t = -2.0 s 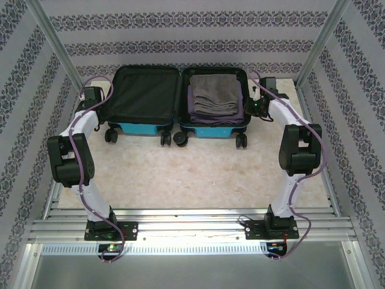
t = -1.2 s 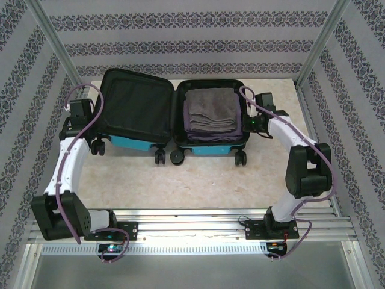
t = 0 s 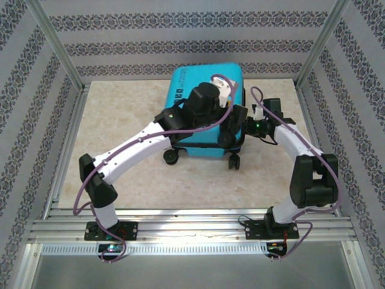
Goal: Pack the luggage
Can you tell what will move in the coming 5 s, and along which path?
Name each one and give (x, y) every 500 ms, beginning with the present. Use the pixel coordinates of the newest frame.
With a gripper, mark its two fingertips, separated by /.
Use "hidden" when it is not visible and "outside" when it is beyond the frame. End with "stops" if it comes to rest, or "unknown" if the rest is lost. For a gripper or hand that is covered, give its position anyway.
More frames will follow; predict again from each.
turquoise wheeled suitcase: (205, 112) (206, 114) (206, 114) (205, 113) (205, 113) (202, 118) (200, 120) (201, 120) (200, 120) (199, 119) (197, 118)
robot's left gripper: (231, 103)/(245, 110) (197, 90)/(214, 96) (138, 111)/(153, 108) (147, 125)/(159, 122) (156, 122)/(166, 119) (161, 143)/(172, 140) (173, 159)/(186, 159) (166, 136)/(185, 136) (137, 97)/(156, 94) (135, 95)/(148, 90) (140, 101)/(152, 96)
robot's right gripper: (240, 127)/(244, 129) (249, 119)/(258, 123) (249, 115)/(259, 121) (243, 113)/(251, 122) (243, 101)/(246, 110) (233, 87)/(236, 95) (218, 81)/(224, 86) (236, 82)/(242, 88) (252, 95)/(263, 100) (233, 130)/(245, 134) (228, 121)/(240, 125)

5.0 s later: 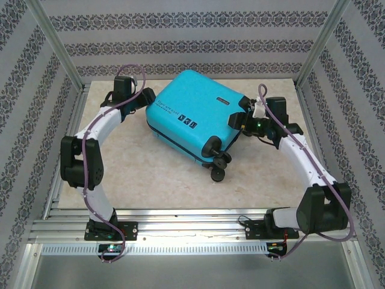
turquoise wheeled suitcase: (197, 118) (190, 118) (185, 118) (185, 120) (185, 123) (181, 124) (178, 125) stops
robot's left gripper: (140, 101)/(152, 96) (138, 114)/(152, 108) (135, 119)/(150, 113) (144, 137)/(160, 132) (135, 128)/(154, 122) (127, 125)/(146, 118) (130, 125)/(149, 119) (129, 124)/(147, 118) (129, 124)/(147, 117) (132, 122)/(151, 116) (131, 119)/(150, 114)
robot's right gripper: (228, 121)/(240, 125) (220, 115)/(232, 118) (216, 108)/(226, 110) (214, 102)/(224, 103) (210, 105)/(219, 106) (207, 110)/(216, 111) (207, 109)/(216, 110) (206, 105)/(215, 106) (206, 104)/(215, 104) (205, 105)/(214, 106) (203, 99)/(214, 101)

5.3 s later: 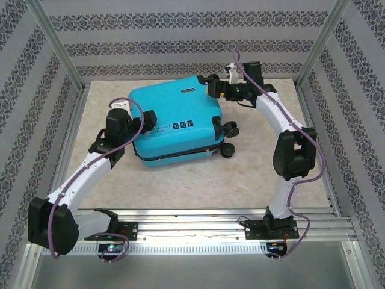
robot's left gripper: (132, 118)/(152, 114) (131, 114)/(151, 109) (151, 105)/(172, 102) (164, 109)/(187, 108) (165, 108)/(188, 108) (166, 109)/(189, 109) (163, 113)/(186, 113) (161, 114)/(183, 113) (160, 114)/(182, 113) (159, 114)/(181, 112) (156, 112)/(177, 109)
robot's right gripper: (206, 91)/(216, 93) (223, 88)/(235, 89) (214, 146)/(224, 143) (208, 163)/(216, 160) (203, 155)/(209, 153) (205, 154)/(205, 154) (207, 154)/(207, 154) (210, 153)/(210, 153) (214, 151)/(215, 151) stops

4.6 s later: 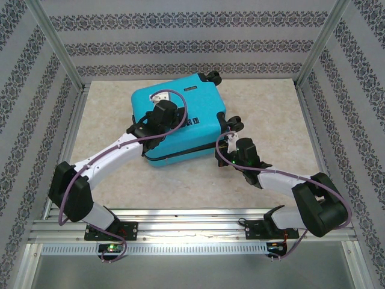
turquoise wheeled suitcase: (182, 119) (182, 119) (182, 119) (182, 119) (181, 119) (180, 120) (179, 120) (174, 123) (173, 124) stops
robot's left gripper: (159, 113)/(180, 111) (156, 112)/(177, 110) (191, 97)/(212, 105) (212, 101)/(231, 112) (207, 106)/(226, 117) (206, 107)/(223, 117) (204, 111)/(222, 119) (196, 117)/(213, 127) (194, 118)/(211, 126) (189, 120)/(206, 128) (188, 121)/(204, 130)
robot's right gripper: (216, 149)/(216, 149) (215, 150)/(215, 150) (214, 150)/(214, 150) (213, 150)/(214, 150) (214, 150)/(214, 150) (215, 150)/(215, 150) (218, 150)/(218, 150) (213, 156)/(213, 156) (215, 154)/(215, 154) (216, 154)/(216, 154) (213, 153)/(213, 153)

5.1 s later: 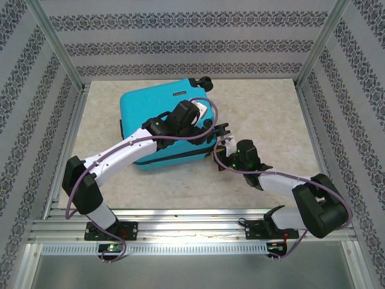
turquoise wheeled suitcase: (170, 123) (170, 123) (170, 123) (169, 124) (169, 124) (168, 124) (164, 126) (159, 128) (156, 128) (159, 123) (162, 119)
robot's left gripper: (188, 122)/(204, 132) (192, 119)/(210, 129) (192, 113)/(209, 122) (190, 116)/(207, 125) (191, 117)/(207, 125) (192, 117)/(208, 125) (187, 121)/(203, 129) (181, 126)/(197, 134) (175, 126)/(195, 135) (111, 138)/(135, 133) (112, 133)/(133, 125)
robot's right gripper: (212, 153)/(213, 153) (212, 153)/(212, 153) (212, 153)/(212, 152) (213, 152)/(213, 152) (215, 150)/(215, 150) (216, 147)/(216, 147) (208, 153)/(208, 153) (210, 150)/(210, 150) (208, 144)/(208, 144) stops

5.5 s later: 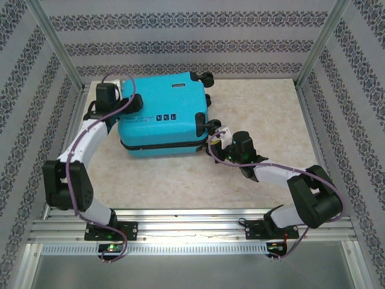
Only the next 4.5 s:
turquoise wheeled suitcase: (165, 115) (165, 115) (166, 115) (167, 115) (168, 115) (168, 115) (163, 116) (159, 118) stops
robot's left gripper: (119, 104)/(138, 100) (164, 96)/(180, 107) (208, 111)/(216, 129) (213, 111)/(219, 130) (216, 114)/(219, 132) (216, 115)/(218, 131) (217, 122)/(219, 131) (211, 123)/(213, 132) (208, 126)/(210, 135) (210, 129)/(212, 138)

